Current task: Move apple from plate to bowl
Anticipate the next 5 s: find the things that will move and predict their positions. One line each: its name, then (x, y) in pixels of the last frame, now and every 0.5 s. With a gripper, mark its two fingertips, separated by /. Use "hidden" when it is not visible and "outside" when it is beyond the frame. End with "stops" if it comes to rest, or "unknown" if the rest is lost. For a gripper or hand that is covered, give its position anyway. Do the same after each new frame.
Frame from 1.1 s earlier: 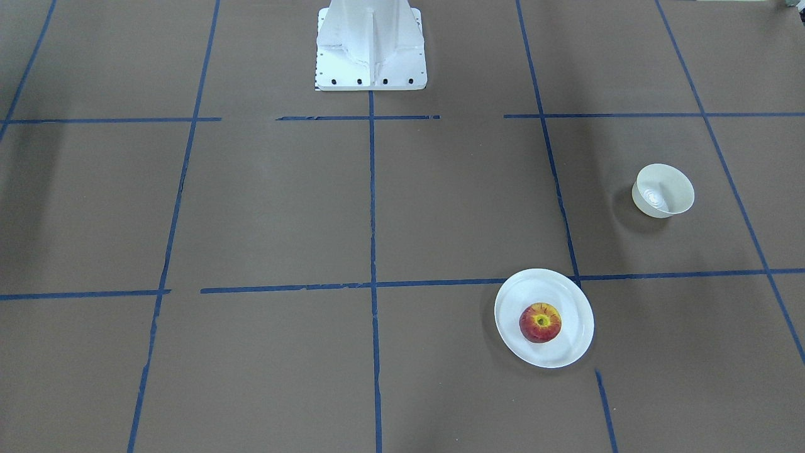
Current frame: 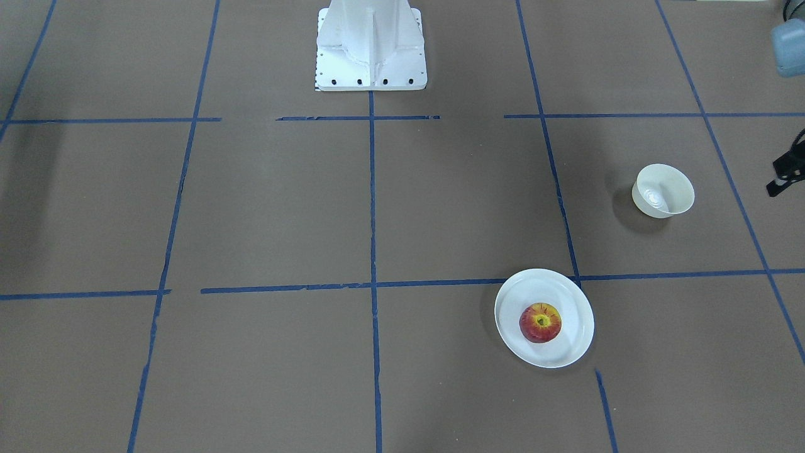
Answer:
red apple: (540, 322) (540, 322) (540, 322) (540, 322) (540, 322) (541, 322) (557, 324) (573, 325) (603, 298) (641, 252) (680, 206)
robot's left gripper: outside/(771, 193) (706, 226)/(652, 228) (631, 274)/(583, 284) (581, 304)/(536, 316) (563, 309)/(519, 320) (558, 314)/(515, 324) (553, 313)/(510, 324) (567, 324)/(534, 332) (621, 273)/(586, 279) (679, 202)/(648, 205) (700, 183)/(671, 187)

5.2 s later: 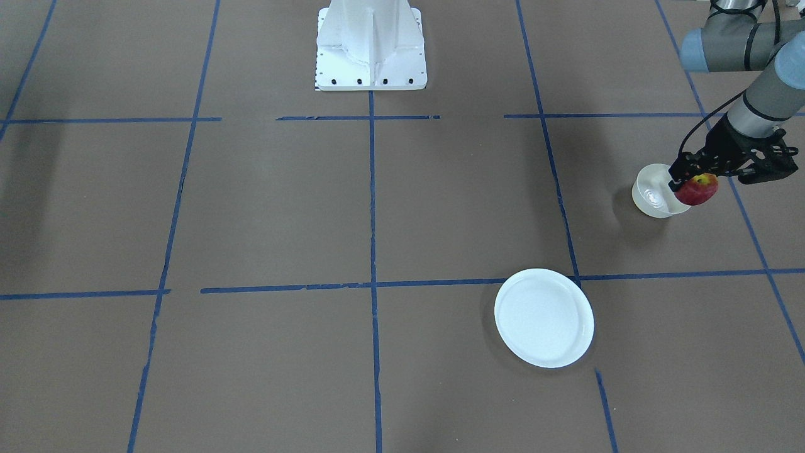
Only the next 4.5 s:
red apple: (696, 187) (683, 189) (670, 191) stops
robot's left gripper: (700, 184)/(672, 188) (689, 183)/(661, 187) (680, 181)/(651, 185) (681, 175)/(644, 179) (700, 174)/(657, 174) (804, 191)/(750, 184) outside outside stops

